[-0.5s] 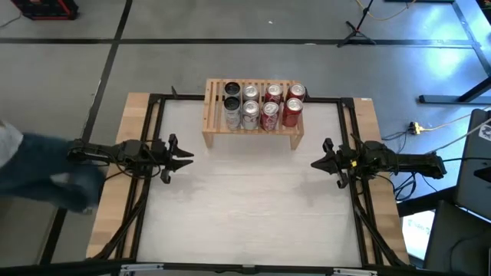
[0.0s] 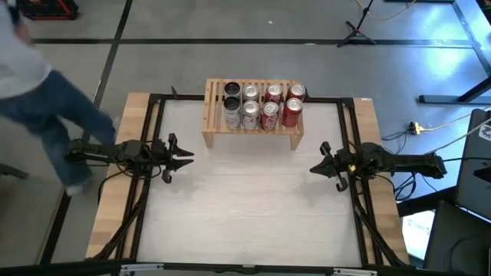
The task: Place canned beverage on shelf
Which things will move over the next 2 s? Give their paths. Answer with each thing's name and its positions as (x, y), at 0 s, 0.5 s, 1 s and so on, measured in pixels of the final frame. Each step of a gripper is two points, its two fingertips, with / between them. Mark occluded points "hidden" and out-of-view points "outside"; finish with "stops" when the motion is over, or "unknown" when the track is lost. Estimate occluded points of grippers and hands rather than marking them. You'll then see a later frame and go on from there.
robot's right gripper: (311, 170)/(311, 170) (307, 160)/(307, 160) stops

